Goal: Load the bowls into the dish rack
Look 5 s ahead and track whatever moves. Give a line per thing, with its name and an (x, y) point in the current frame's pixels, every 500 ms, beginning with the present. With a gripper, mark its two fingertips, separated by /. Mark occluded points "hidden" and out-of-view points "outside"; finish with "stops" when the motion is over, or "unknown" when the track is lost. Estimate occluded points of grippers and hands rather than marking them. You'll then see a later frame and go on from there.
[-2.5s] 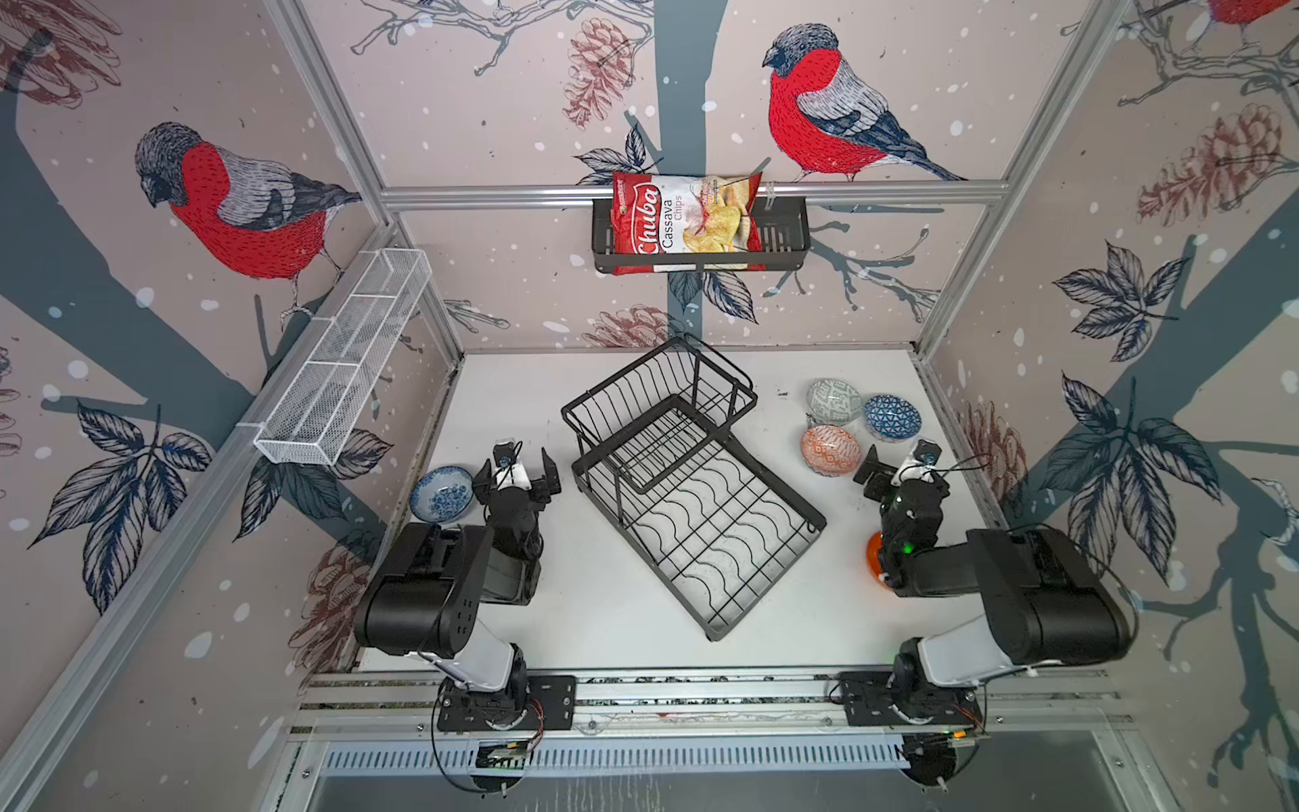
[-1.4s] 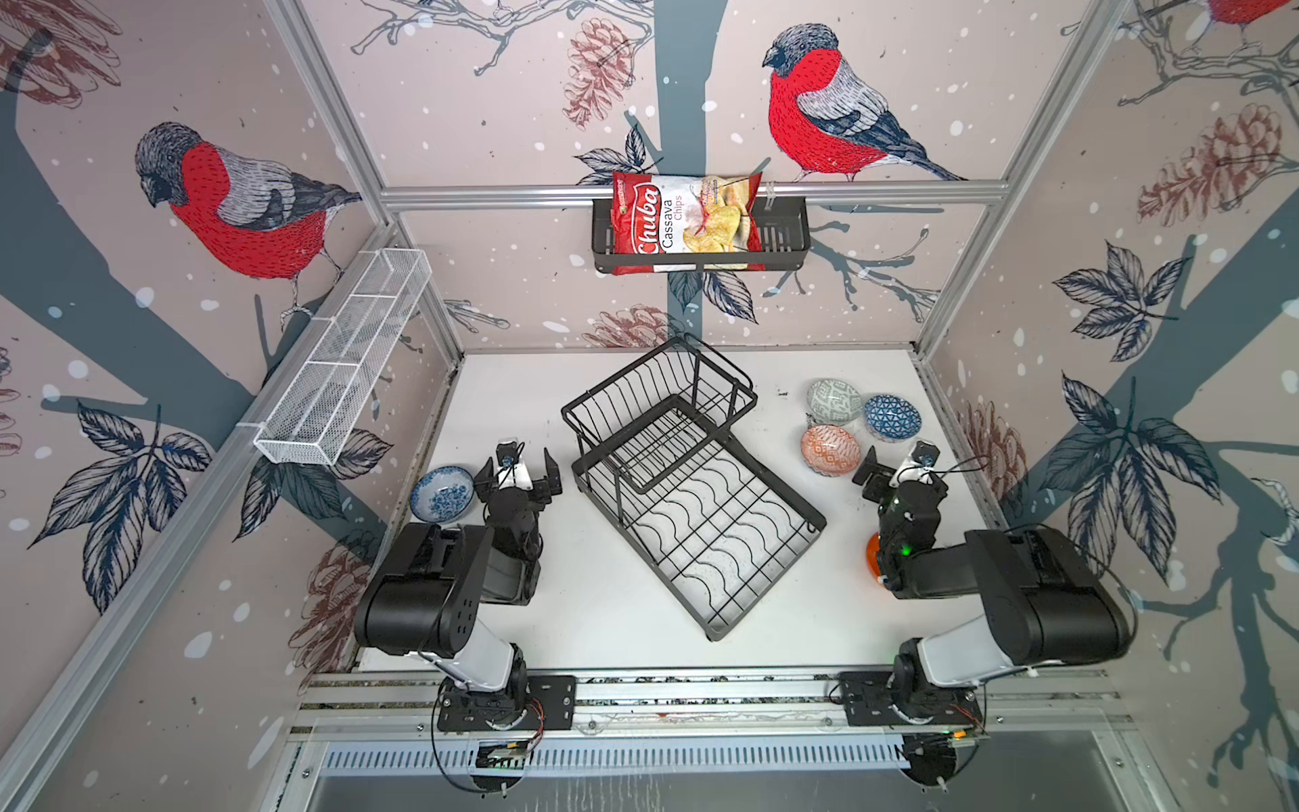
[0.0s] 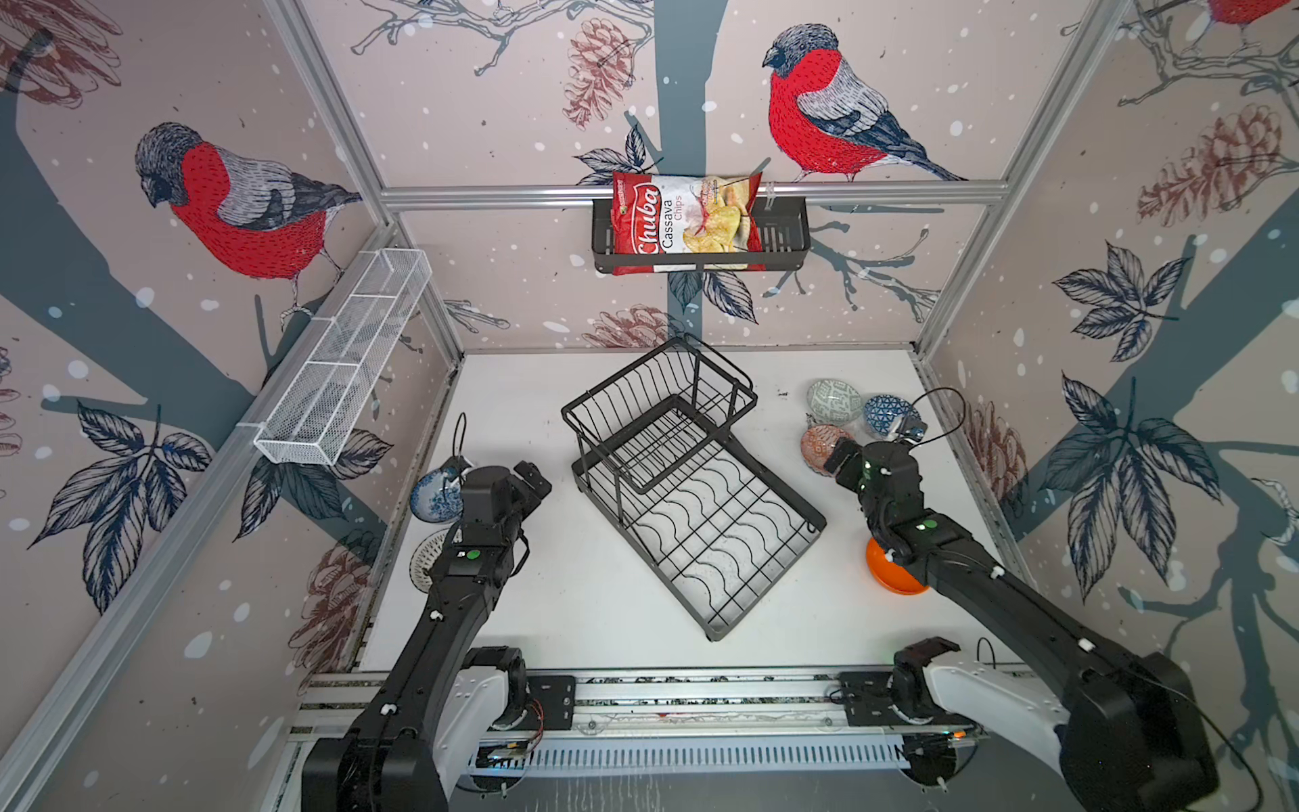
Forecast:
black wire dish rack: (690, 479) (690, 479) (681, 477) (663, 469) (653, 460) (642, 450) (631, 438) (625, 424) (627, 422) (637, 417) (641, 407)
robot's left gripper: (497, 501)/(532, 466) (522, 519)/(553, 487) (546, 525)/(574, 496) (556, 523)/(582, 495) (568, 526)/(595, 498) (576, 515)/(603, 489) (584, 514)/(611, 489) (591, 511)/(618, 488) (612, 512)/(642, 491) (629, 504)/(661, 484) (634, 493)/(668, 473)
robot's right gripper: (840, 441)/(887, 463) (812, 503)/(854, 518) (791, 518)/(819, 527) (775, 508)/(791, 513) (751, 455)/(776, 459) (728, 501)/(760, 505) (727, 492)/(742, 494) (732, 451)/(742, 452) (734, 438)/(759, 440) (727, 467)/(754, 467) (741, 448)/(746, 449)

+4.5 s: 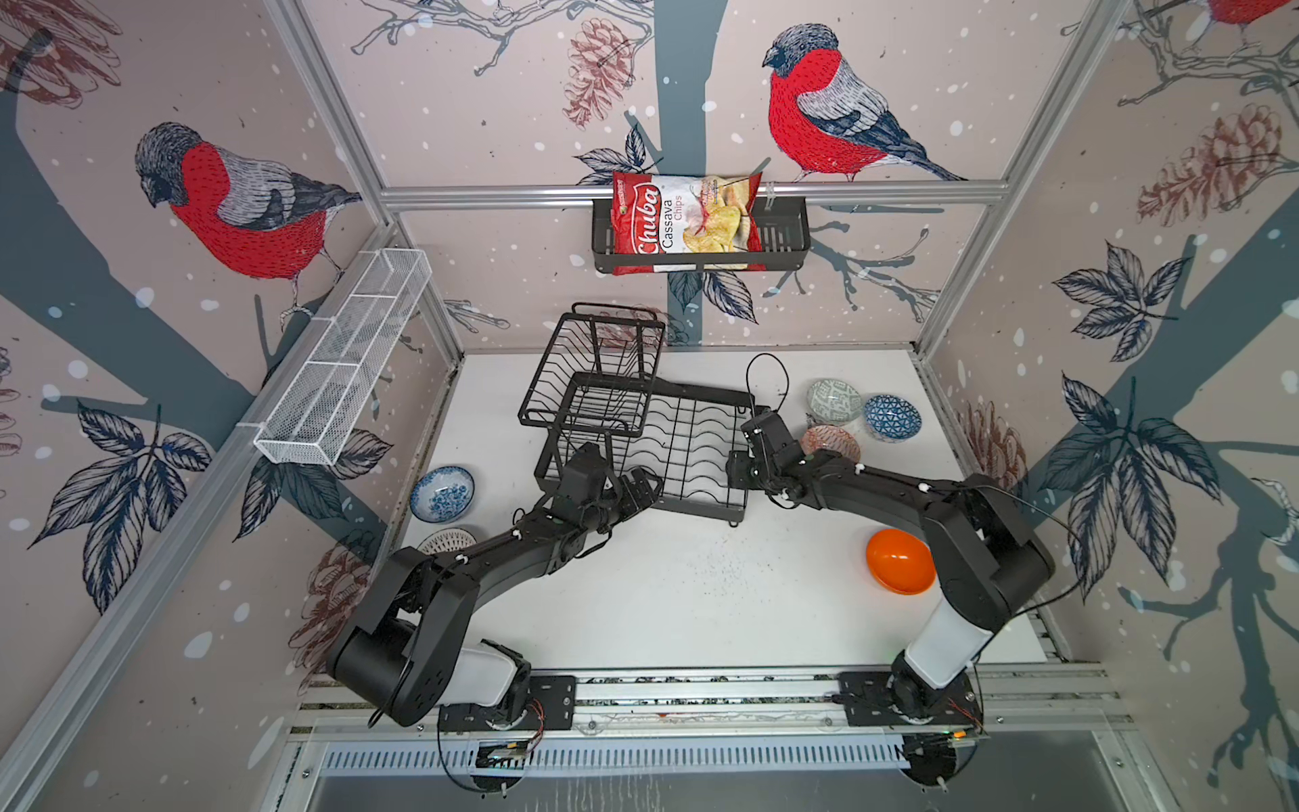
black wire dish rack: (637, 416) (641, 406) (641, 390) (642, 390) (643, 390) (638, 391) (639, 381) stops
robot's right gripper: (728, 467)/(754, 467) (742, 446)/(745, 447) (730, 426)/(745, 428) (734, 443)/(753, 444) (743, 444)/(748, 444) (745, 437)/(746, 437) (743, 427)/(744, 427) (738, 419)/(746, 420) (736, 419)/(761, 424) (745, 413)/(787, 422) (823, 422)/(869, 440)

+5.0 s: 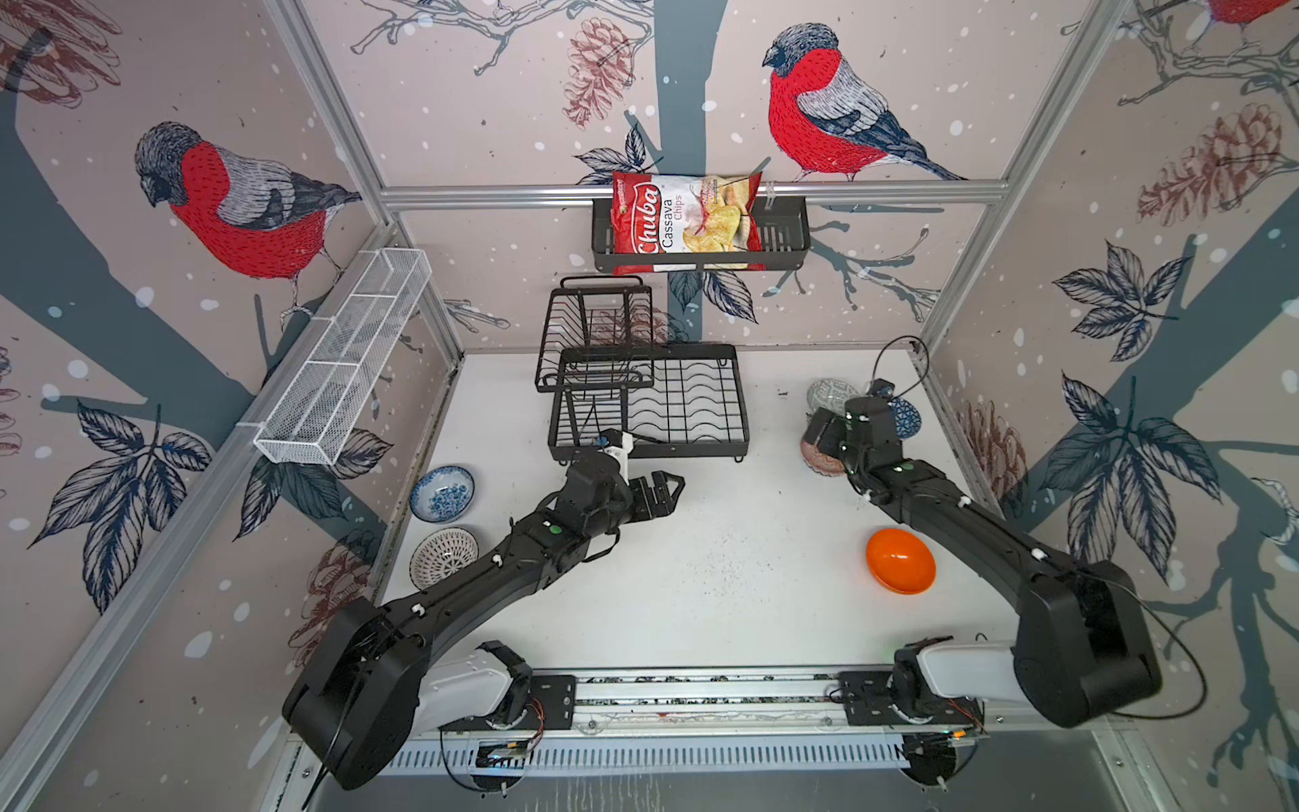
red-and-white patterned bowl: (830, 449) (830, 449) (829, 448) (820, 447) (807, 451) (779, 432) (774, 430) (763, 435) (748, 443) (730, 448) (723, 449)
robot's left gripper: (646, 490)/(683, 483) (685, 491)/(725, 491) (678, 494)/(719, 494) (667, 464)/(712, 464) (661, 471)/(704, 471) (702, 427)/(744, 424) (705, 454)/(744, 454) (706, 450)/(742, 454) (709, 454)/(729, 456) (706, 452)/(712, 453) (701, 448)/(705, 449)
robot's right gripper: (816, 417)/(862, 435) (845, 450)/(882, 471) (833, 456)/(856, 468) (832, 460)/(843, 466) (829, 461)/(832, 463) (802, 429)/(804, 430) (805, 434)/(806, 435) (790, 438)/(792, 438) (775, 441)/(777, 441) (756, 446)/(758, 446) (752, 445)/(754, 445)

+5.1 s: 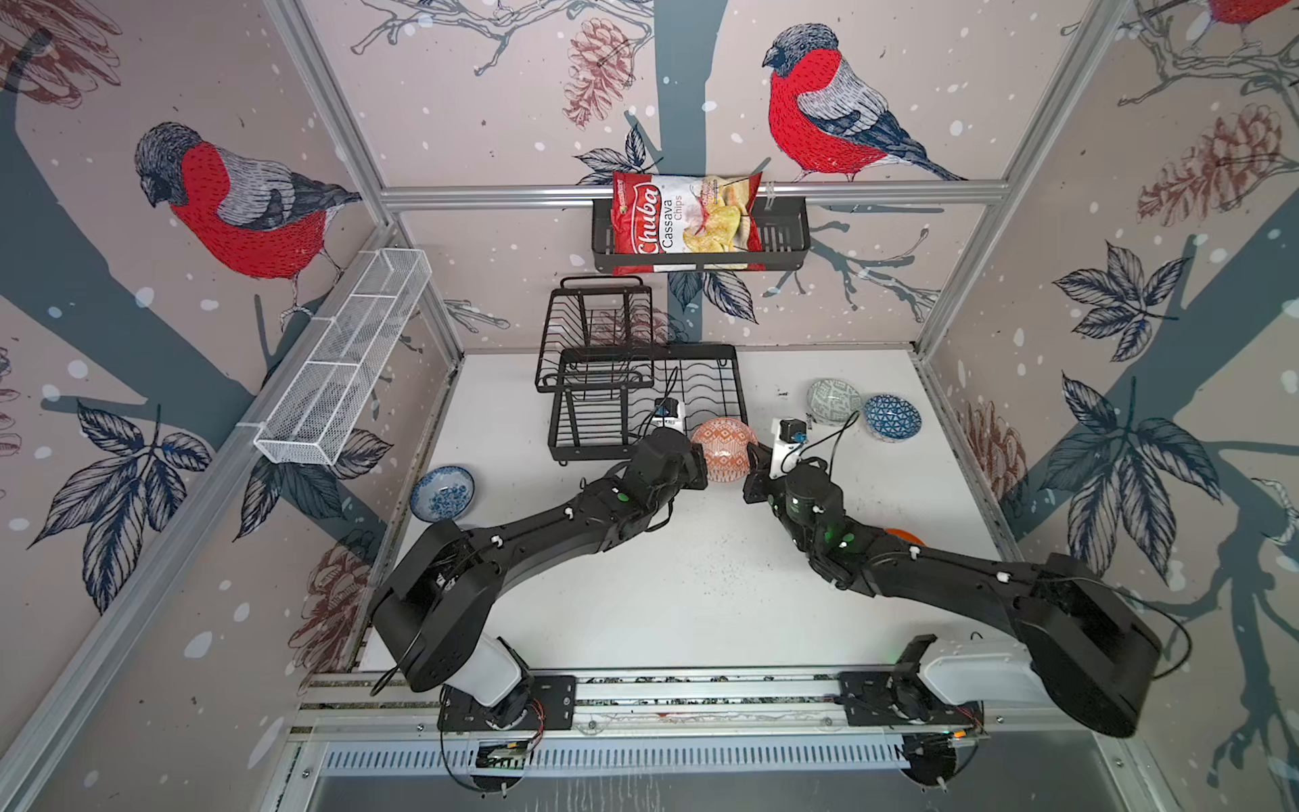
red-and-white patterned bowl: (723, 449) (726, 434) (729, 419) (736, 407) (749, 398) (743, 398) (744, 406) (749, 412) (766, 405) (788, 406) (757, 400)
robot's left gripper: (699, 448)/(703, 449) (698, 448)/(701, 448) (690, 436)/(693, 436) (713, 403)/(716, 403) (713, 393)/(716, 393) (712, 394)/(715, 394) (723, 402)/(726, 403) (726, 409)/(729, 409) (714, 409)/(747, 416) (687, 422)/(744, 436) (655, 376)/(712, 386)
robot's right gripper: (749, 445)/(753, 444) (746, 442)/(766, 440) (747, 432)/(787, 431) (782, 383)/(819, 403) (792, 373)/(808, 401) (769, 375)/(771, 402) (757, 378)/(755, 388) (757, 391)/(756, 393) (769, 391)/(769, 392) (791, 390)/(791, 392) (756, 391)/(757, 393)

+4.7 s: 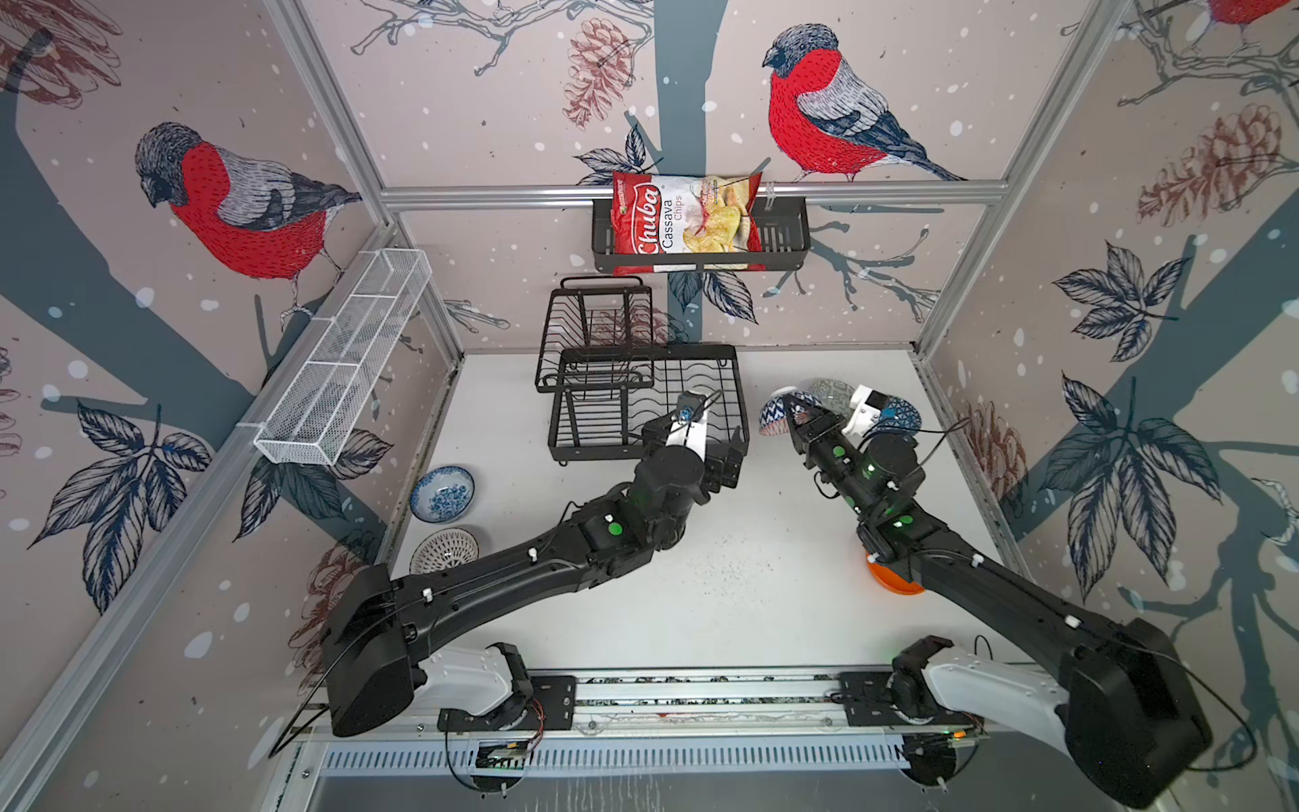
red-and-white patterned bowl: (787, 412) (737, 392) (696, 381) (670, 371) (657, 367) (652, 367) stops
robot's left gripper: (678, 412)/(736, 428) (643, 360)/(699, 367) (617, 347)/(668, 356) (608, 359)/(657, 366) (599, 355)/(645, 356) stops
robot's right gripper: (785, 397)/(785, 398) (735, 375)/(735, 377) (689, 359)/(689, 360) (666, 355)/(667, 357) (651, 349)/(651, 350) (643, 343)/(643, 344) (640, 346)/(640, 347) (639, 349)/(639, 351) (643, 355)/(643, 356) stops

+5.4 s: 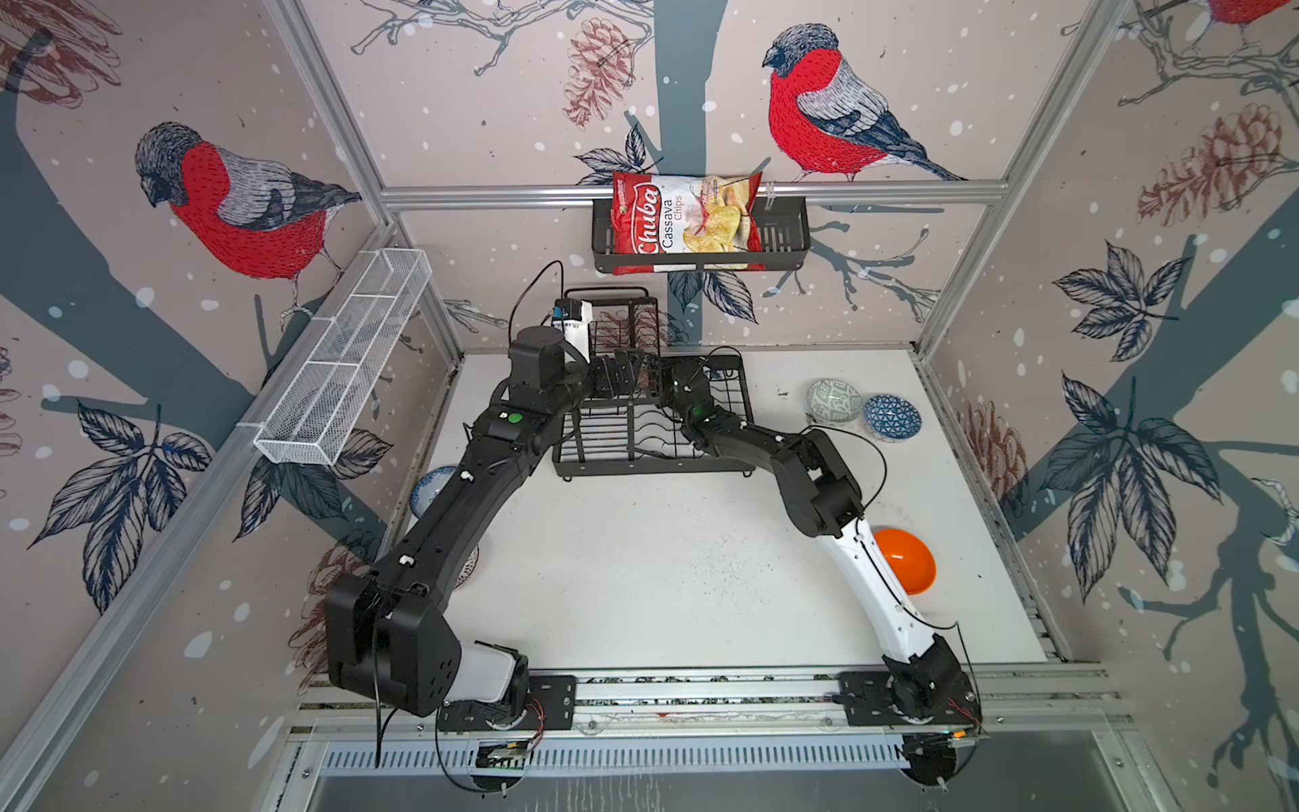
robot's left gripper: (598, 353)/(642, 353) (597, 353)/(641, 353) (597, 353)/(641, 353) (594, 351)/(639, 351) (625, 356)/(670, 364) (694, 392)/(741, 417) (746, 429)/(792, 461) (763, 421)/(808, 451) (772, 417)/(814, 447) (760, 422)/(803, 450) (759, 423)/(804, 449)
robot's right gripper: (648, 355)/(649, 365) (648, 355)/(649, 366) (655, 351)/(656, 365) (673, 354)/(675, 373) (708, 349)/(715, 377) (775, 348)/(799, 379) (880, 405)/(908, 444) (905, 430)/(929, 469) (897, 426)/(918, 453) (904, 435)/(915, 448) (910, 442)/(913, 445)

